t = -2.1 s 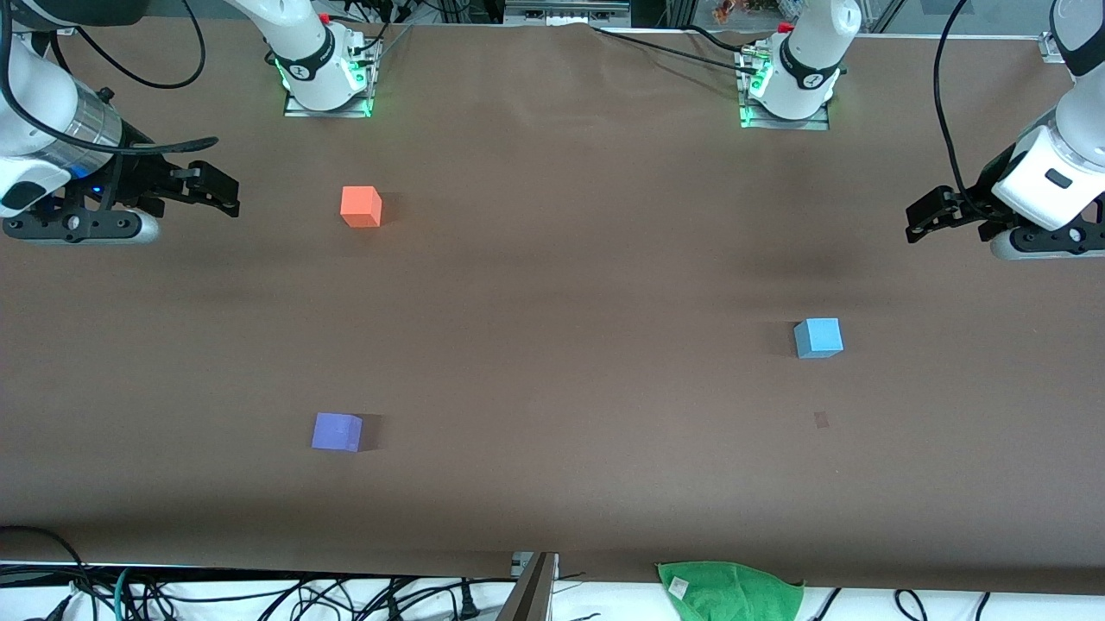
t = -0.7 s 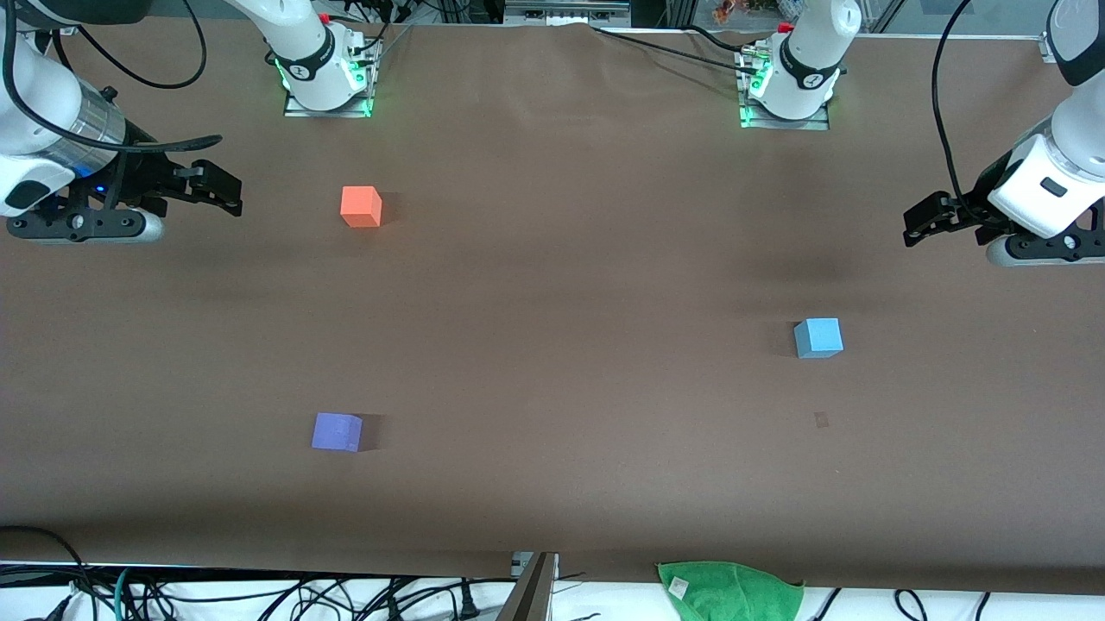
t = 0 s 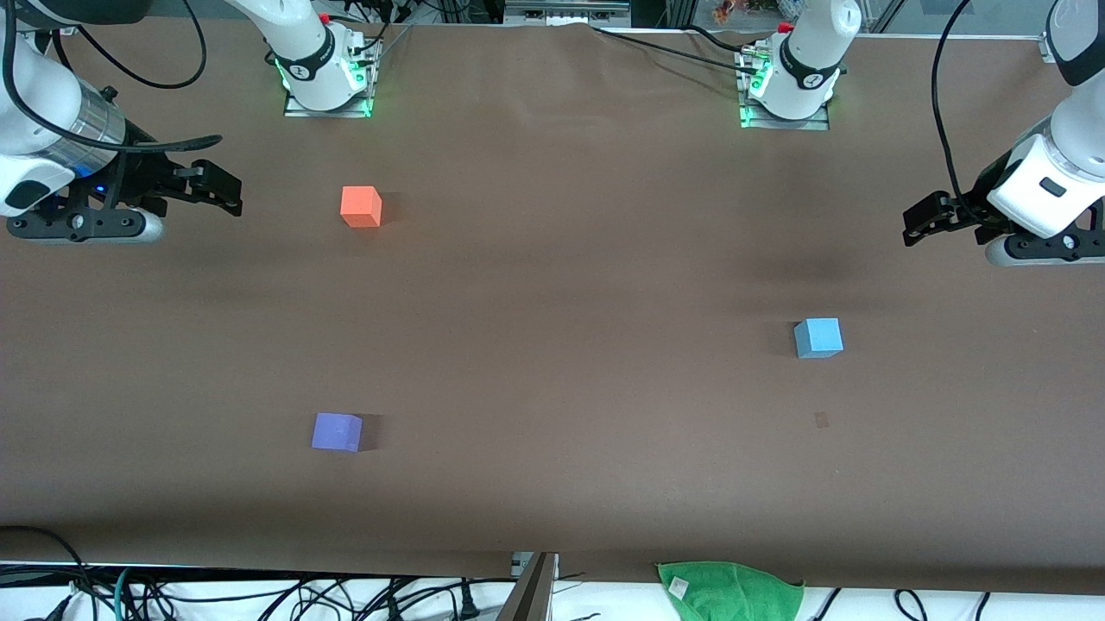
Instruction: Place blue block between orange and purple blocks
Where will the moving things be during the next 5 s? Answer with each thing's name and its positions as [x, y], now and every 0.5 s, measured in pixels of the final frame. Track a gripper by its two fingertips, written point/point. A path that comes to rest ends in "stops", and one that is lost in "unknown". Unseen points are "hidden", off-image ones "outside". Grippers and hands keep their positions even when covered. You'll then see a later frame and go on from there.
light blue block: [818, 338] [818, 338] [818, 338] [818, 338] [818, 338] [812, 338] [782, 330] hidden hidden hidden [589, 309]
robot's left gripper: [908, 239]/[973, 237] [885, 254]/[946, 253] [839, 334]/[889, 334] [813, 344]/[859, 345] [797, 338]/[842, 339] [792, 335]/[819, 336] [768, 325]/[798, 331] [624, 289]/[653, 295] [570, 292]/[597, 295] [573, 302]/[619, 305] [694, 259]/[756, 259]
robot's right gripper: [169, 211]/[237, 210] [169, 210]/[237, 210] [169, 210]/[237, 210] [169, 210]/[236, 210] [169, 210]/[236, 210] [169, 210]/[236, 210] [167, 210]/[235, 210] [161, 211]/[229, 211] [162, 222]/[229, 223] [168, 231]/[235, 232] [210, 261]/[273, 259]

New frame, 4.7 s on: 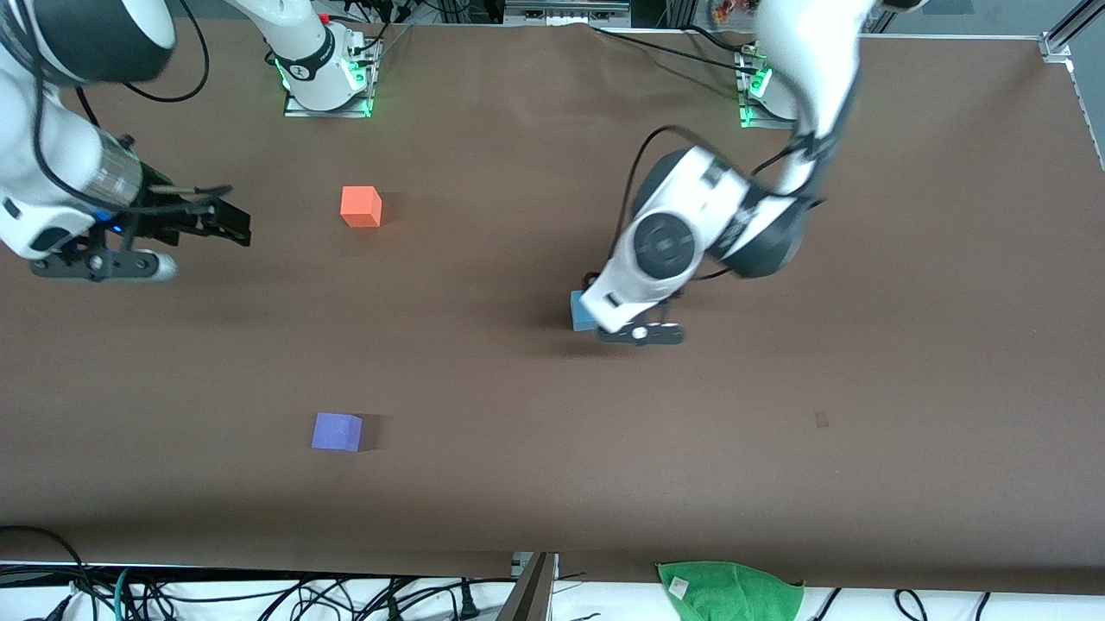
light blue block: [589, 309] [589, 309] [589, 309] [589, 309] [589, 309] [589, 309] [574, 322] [483, 333] [399, 322] [352, 302] [354, 305]
robot's left gripper: [602, 290]/[653, 291] [774, 232]/[842, 234] [883, 229]/[949, 244] [902, 228]/[964, 245] [910, 226]/[975, 234] [932, 249]/[1000, 253] [934, 241]/[1003, 246] [932, 240]/[1002, 245] [923, 236]/[993, 242] [917, 233]/[987, 241] [913, 232]/[982, 239]
robot's right gripper: [180, 239]/[245, 240] [258, 287]/[318, 282] [410, 305]/[462, 300] [537, 287]/[583, 290] [555, 297]/[601, 299] [567, 300]/[612, 299] [569, 311]/[597, 310] [481, 343]/[511, 343] [352, 298]/[381, 299] [337, 293]/[362, 296] [340, 298]/[365, 302]

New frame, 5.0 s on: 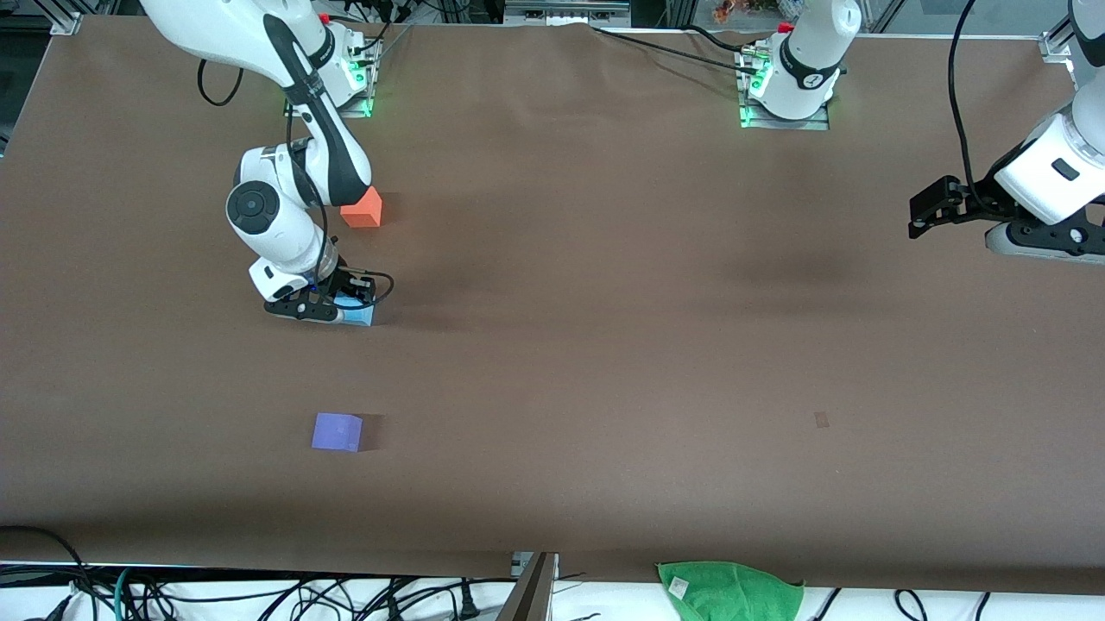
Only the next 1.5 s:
robot's right gripper: [340, 298]/[365, 302] [325, 300]/[369, 305] [286, 253]/[340, 256] [203, 213]/[265, 209]

